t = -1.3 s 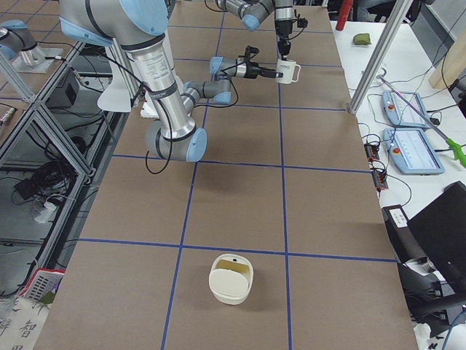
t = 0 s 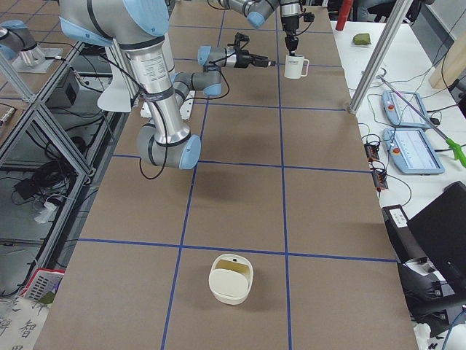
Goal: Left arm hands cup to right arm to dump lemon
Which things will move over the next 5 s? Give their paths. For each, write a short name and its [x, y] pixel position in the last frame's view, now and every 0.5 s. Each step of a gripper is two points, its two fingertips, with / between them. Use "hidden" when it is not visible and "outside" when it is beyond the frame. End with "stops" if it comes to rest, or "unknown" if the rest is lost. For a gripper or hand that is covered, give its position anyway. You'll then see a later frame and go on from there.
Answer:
white mug: [295, 67] [297, 60] [300, 52] [295, 43] [286, 33] [279, 31] [274, 32] [270, 35] [269, 38] [267, 42] [267, 42]
robot's left gripper: [292, 60]/[292, 60] [298, 54]/[298, 54] [298, 49]/[298, 49] [293, 36]/[293, 36] [285, 26]/[285, 26] [276, 21]/[276, 21] [274, 22]/[274, 22] [270, 29]/[270, 29] [268, 35]/[268, 35] [270, 33]/[268, 37] [274, 20]/[271, 27]
robot's right gripper: [268, 60]/[275, 64] [282, 67]/[290, 69] [302, 76]/[312, 81] [310, 88]/[319, 96] [314, 98]/[322, 113] [319, 123]/[330, 141] [314, 159]/[325, 182] [297, 184]/[304, 208] [295, 187]/[302, 212] stops

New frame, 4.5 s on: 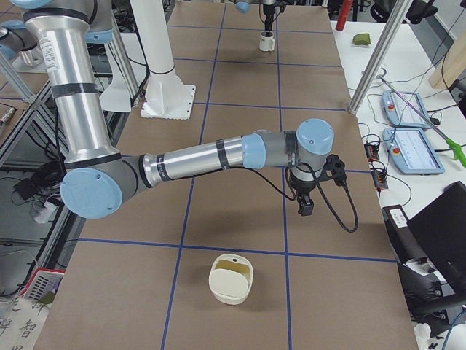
robot's left gripper: [270, 33]/[268, 37] [274, 20]/[271, 27] outside/[271, 6] outside outside stops
robot's right gripper: [294, 187]/[301, 212] [293, 189]/[300, 214] [290, 196]/[297, 221] [288, 202]/[295, 226] [277, 219]/[282, 244] [271, 223]/[275, 248] [270, 220]/[274, 245] stops

